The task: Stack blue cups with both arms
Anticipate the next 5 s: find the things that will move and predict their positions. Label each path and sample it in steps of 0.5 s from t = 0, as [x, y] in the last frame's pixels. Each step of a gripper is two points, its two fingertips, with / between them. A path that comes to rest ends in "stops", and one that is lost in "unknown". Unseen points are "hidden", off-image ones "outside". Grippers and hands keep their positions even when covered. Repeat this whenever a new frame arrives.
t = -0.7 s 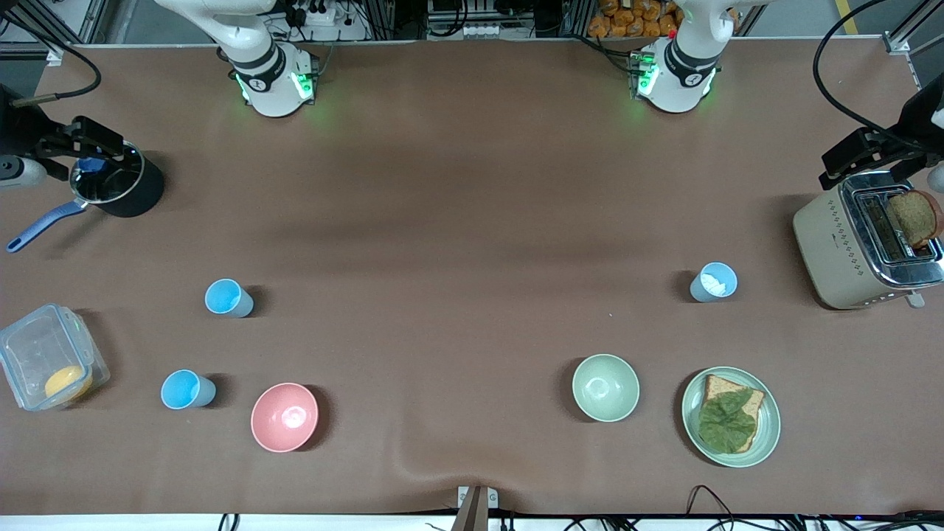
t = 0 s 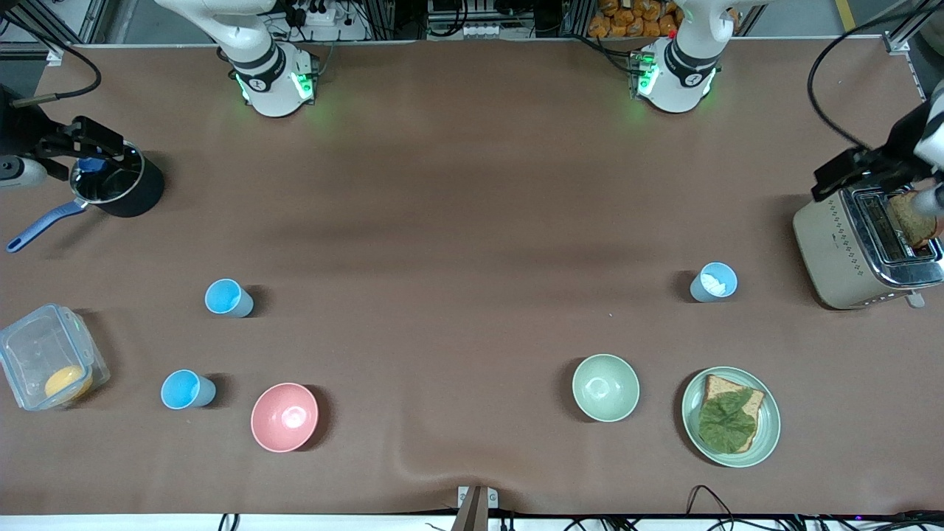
blue cup: [229, 298] [229, 298] [229, 298] [229, 298] [229, 298] [229, 298] [233, 296] [237, 295] [242, 290] [256, 269] [277, 248]
blue cup with white contents: [714, 282] [714, 282] [714, 282] [702, 281] [690, 280] [671, 278] [603, 271] [534, 264] [475, 258] stops
robot's left gripper: [816, 198]/[878, 191] [774, 256]/[824, 249] [730, 270]/[772, 264] [725, 280]/[763, 276] [719, 280]/[738, 278] [685, 277]/[687, 277] [582, 248]/[583, 247] [520, 246]/[521, 245] [482, 250]/[484, 250] [474, 258]/[488, 250] [471, 276]/[503, 253]
robot's right gripper: [71, 175]/[129, 165] [106, 193]/[157, 185] [164, 259]/[204, 256] [168, 275]/[205, 274] [174, 287]/[210, 289] [183, 286]/[217, 292] [202, 286]/[221, 291] [223, 289]/[225, 290] [226, 289]/[228, 289] [231, 275]/[233, 275] [256, 248]/[259, 248]

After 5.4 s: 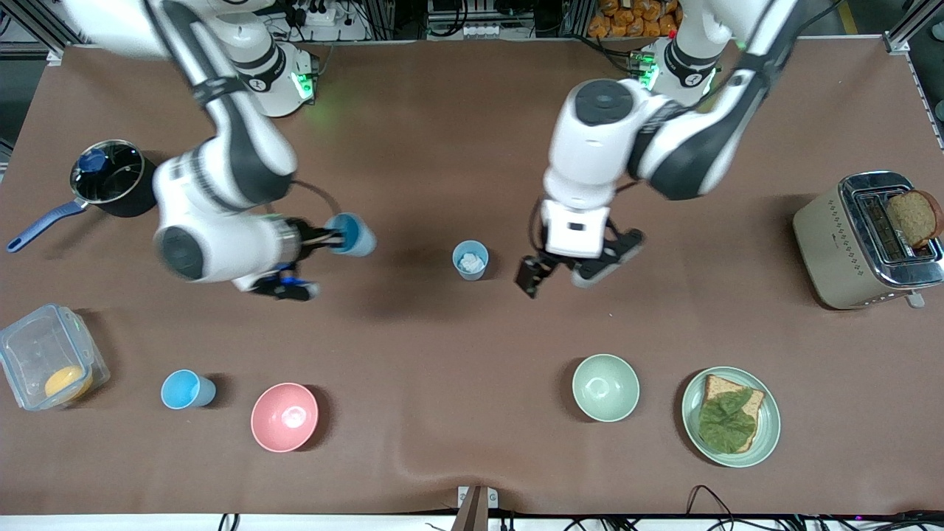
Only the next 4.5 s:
blue cup: [351, 235] [430, 220] [461, 231] [462, 241] [466, 248] stops
robot's left gripper: [530, 293]/[567, 268] [629, 301]/[676, 285] [730, 298]/[783, 294] [778, 267]/[836, 263] [808, 228]/[873, 221] [823, 219]/[888, 213] [816, 201]/[882, 196] [796, 190]/[858, 187] stops
robot's right gripper: [335, 233]/[338, 234] [421, 215]/[424, 215] [448, 227]/[451, 228] [447, 237]/[450, 237] [452, 242]/[454, 243] [436, 243]/[465, 251] [306, 268]/[349, 271] [159, 253]/[208, 251] [110, 220]/[164, 216] [83, 212]/[139, 207]

